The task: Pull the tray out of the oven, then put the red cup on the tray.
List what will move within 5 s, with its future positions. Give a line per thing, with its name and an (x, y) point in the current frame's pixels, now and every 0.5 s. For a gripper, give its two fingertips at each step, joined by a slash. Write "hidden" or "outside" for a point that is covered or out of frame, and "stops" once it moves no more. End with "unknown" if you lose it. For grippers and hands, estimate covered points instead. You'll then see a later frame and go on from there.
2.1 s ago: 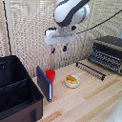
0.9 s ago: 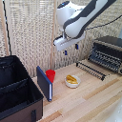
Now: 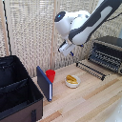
gripper: (81, 46)/(73, 54) (83, 46)/(77, 55) (85, 46)/(80, 55) (90, 48)/(85, 56) (94, 49)/(89, 57) (99, 50)/(94, 58) (103, 51)/(98, 58) (107, 53)/(102, 60) (106, 54)/(104, 56) (105, 55)/(105, 56) (105, 56)/(104, 56)

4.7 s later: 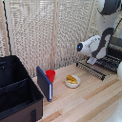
metal oven tray: (112, 54) (112, 54) (110, 55) (107, 56) (105, 57) stops
gripper: (105, 56)/(104, 56) (104, 56)/(104, 56) (101, 56)/(101, 57) (96, 58)/(96, 59) (95, 58)/(93, 62) (93, 55)/(89, 63) (88, 48)/(84, 56) (85, 47)/(79, 54) (79, 49)/(72, 56) (73, 52)/(64, 57) (69, 54)/(59, 57)

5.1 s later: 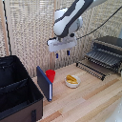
red cup: (51, 76) (51, 76) (51, 76) (51, 76) (51, 76) (50, 76) (50, 76) (47, 71) (47, 62) (52, 50) (62, 41)
gripper: (68, 55)/(59, 57) (67, 59)/(57, 61) (66, 65)/(55, 66) (65, 70)/(54, 72) (63, 73)/(53, 75) (62, 76)/(55, 77) (57, 75)/(56, 75) (53, 70)/(52, 70) (52, 61)/(51, 61) (57, 49)/(56, 49) (67, 39)/(67, 39)

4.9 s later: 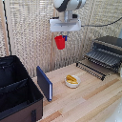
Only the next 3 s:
red cup: (60, 42) (71, 38) (81, 39) (90, 41) (99, 48) (105, 53) (107, 53)
gripper: (65, 41)/(64, 41) (76, 36)/(76, 36) (86, 37)/(85, 37) (95, 40)/(95, 40) (105, 46)/(105, 46) (112, 51)/(111, 51) (115, 50)/(111, 49)

